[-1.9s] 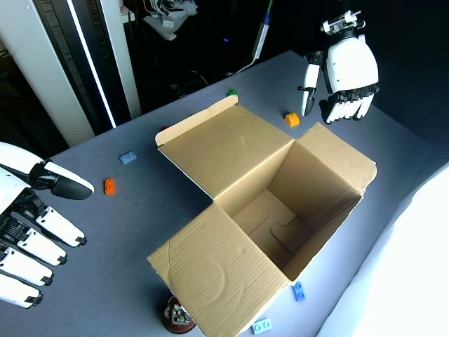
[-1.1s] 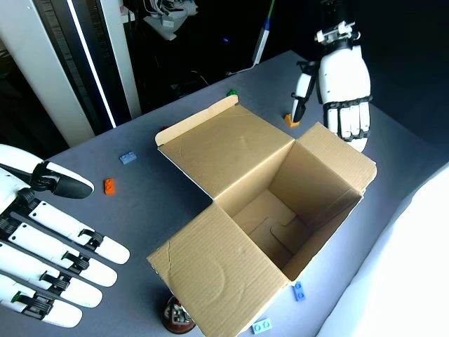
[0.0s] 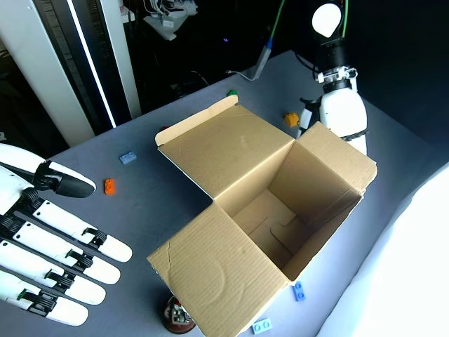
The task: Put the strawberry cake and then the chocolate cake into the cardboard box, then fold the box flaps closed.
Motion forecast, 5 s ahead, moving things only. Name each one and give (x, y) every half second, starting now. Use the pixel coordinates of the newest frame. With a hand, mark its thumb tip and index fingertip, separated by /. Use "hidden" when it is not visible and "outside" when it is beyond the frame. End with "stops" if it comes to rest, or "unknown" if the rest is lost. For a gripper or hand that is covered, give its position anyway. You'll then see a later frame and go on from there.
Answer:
strawberry cake: hidden hidden hidden hidden hidden hidden hidden hidden hidden (350, 140) (363, 137)
right robot hand: (300, 145)/(333, 168) (299, 156)/(331, 177) (299, 163)/(328, 181) (301, 167)/(328, 181) (303, 169)/(328, 181) (307, 168)/(330, 178) (307, 168)/(328, 176) (311, 159)/(333, 171) (315, 151)/(338, 166) (326, 142)/(352, 161) (341, 139)/(368, 159)

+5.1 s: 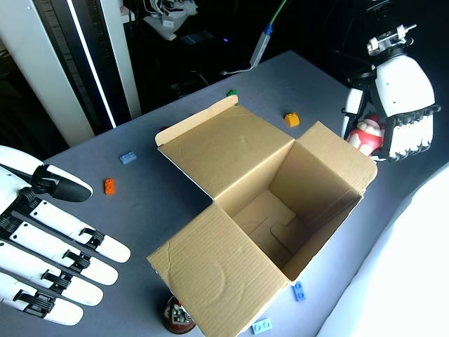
strawberry cake: (366, 136) (378, 129) (390, 117) (364, 116) (330, 119) (314, 137) (301, 158) (290, 176) (272, 203) (259, 227) (282, 238)
left robot hand: (91, 192)/(129, 256) (94, 188)/(130, 255) (93, 189)/(130, 254) (93, 189)/(130, 254) (93, 190)/(130, 255) (93, 190)/(131, 255) (93, 191)/(131, 255) (94, 190)/(133, 253) (93, 196)/(130, 262) (83, 224)/(112, 307) (83, 242)/(114, 330)
right robot hand: (344, 138)/(371, 159) (354, 134)/(383, 152) (362, 126)/(395, 142) (339, 124)/(368, 144) (308, 125)/(331, 147) (295, 141)/(315, 166) (286, 155)/(301, 185) (279, 166)/(292, 206) (267, 176)/(283, 232) (273, 172)/(308, 236) (307, 168)/(369, 230)

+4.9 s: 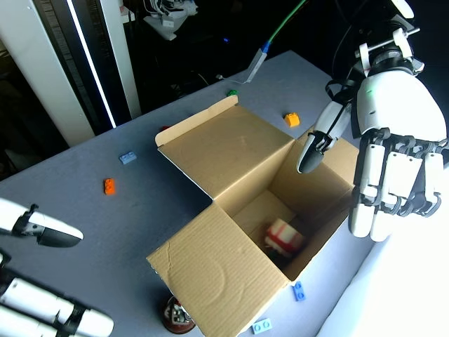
chocolate cake: (180, 315) (180, 315) (180, 315) (180, 315) (180, 315) (180, 314) (181, 314) (180, 310) (177, 305) (161, 308) (144, 311)
left robot hand: (82, 237)/(112, 328) (87, 259)/(123, 336) (123, 270)/(161, 336) (156, 276)/(196, 336) (175, 278)/(213, 336) (185, 278)/(221, 336) (182, 282)/(212, 333) (178, 283)/(205, 330) (174, 285)/(199, 327) (158, 287)/(183, 329) (142, 290)/(166, 331)
right robot hand: (301, 171)/(359, 235) (330, 154)/(410, 209) (330, 136)/(403, 187) (330, 126)/(387, 175) (332, 116)/(375, 161) (321, 110)/(359, 150) (317, 108)/(353, 147) (319, 107)/(352, 147) (321, 107)/(353, 147) (320, 104)/(350, 146) (319, 102)/(347, 144)

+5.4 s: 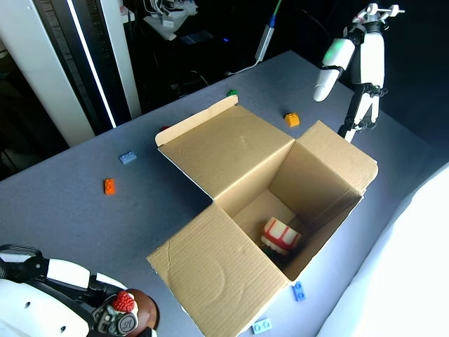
chocolate cake: (130, 314) (179, 267) (227, 221) hidden hidden hidden hidden hidden (246, 223) stops
left robot hand: (130, 291)/(154, 332) (178, 245)/(217, 286) (225, 199)/(281, 240) (255, 186)/(308, 218) (276, 184)/(326, 212) (286, 185)/(342, 217) (290, 182)/(357, 224) (282, 194)/(360, 272) (215, 251)/(288, 332) (138, 296)/(191, 336) (127, 276)/(165, 334)
right robot hand: (318, 100)/(345, 143) (315, 102)/(343, 142) (311, 103)/(340, 141) (309, 105)/(339, 140) (307, 107)/(339, 140) (307, 108)/(339, 140) (308, 108)/(339, 140) (316, 101)/(348, 141) (312, 87)/(337, 144) (288, 81)/(299, 146) (277, 87)/(286, 151)

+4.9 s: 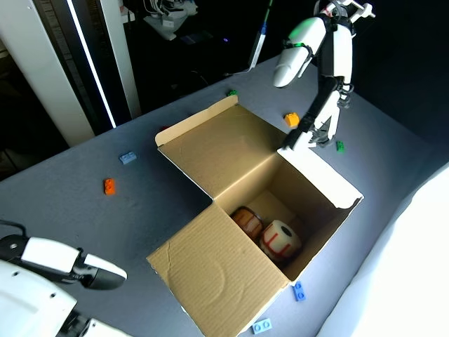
cardboard box: (258, 213) (258, 213) (258, 213) (258, 213) (258, 212) (260, 210) (261, 205) (262, 199) stops
left robot hand: (126, 278)/(165, 336) (132, 269)/(167, 324) (138, 261)/(170, 311) (144, 252)/(172, 298) (165, 247)/(200, 299) (185, 234)/(226, 301) (202, 218)/(251, 279) (217, 200)/(276, 251) (242, 206)/(297, 250) (251, 202)/(301, 239) (248, 201)/(298, 236)
right robot hand: (278, 86)/(286, 150) (272, 94)/(283, 156) (266, 103)/(279, 162) (260, 112)/(276, 168) (258, 114)/(274, 170) (258, 114)/(273, 170) (255, 106)/(273, 166) (251, 96)/(273, 160) (314, 100)/(340, 161) (306, 110)/(325, 159) (292, 105)/(306, 147)

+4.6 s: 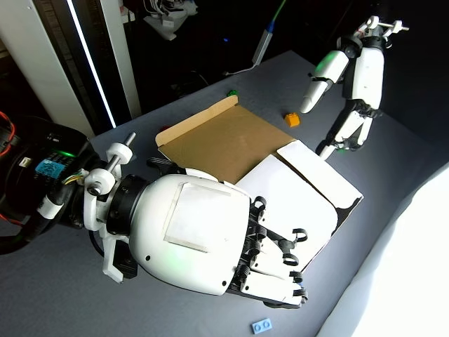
cardboard box: (262, 198) (262, 198) (262, 198) (262, 198) (262, 197) (262, 196) (261, 193) (262, 187) (267, 184) (272, 185) (277, 193)
left robot hand: (253, 200)/(302, 237) (247, 201)/(297, 236) (246, 201)/(297, 235) (246, 201)/(297, 235) (203, 244)/(250, 275) (150, 299)/(191, 327) (131, 297)/(165, 336) (130, 289)/(161, 336) (132, 284)/(163, 336) (133, 280)/(165, 336) (133, 279)/(166, 336)
right robot hand: (303, 112)/(320, 158) (290, 103)/(303, 144) (276, 96)/(287, 136) (262, 88)/(271, 128) (252, 81)/(260, 122) (243, 74)/(251, 117) (236, 69)/(249, 110) (247, 60)/(263, 107) (263, 56)/(281, 109) (277, 53)/(296, 112) (287, 53)/(304, 117)

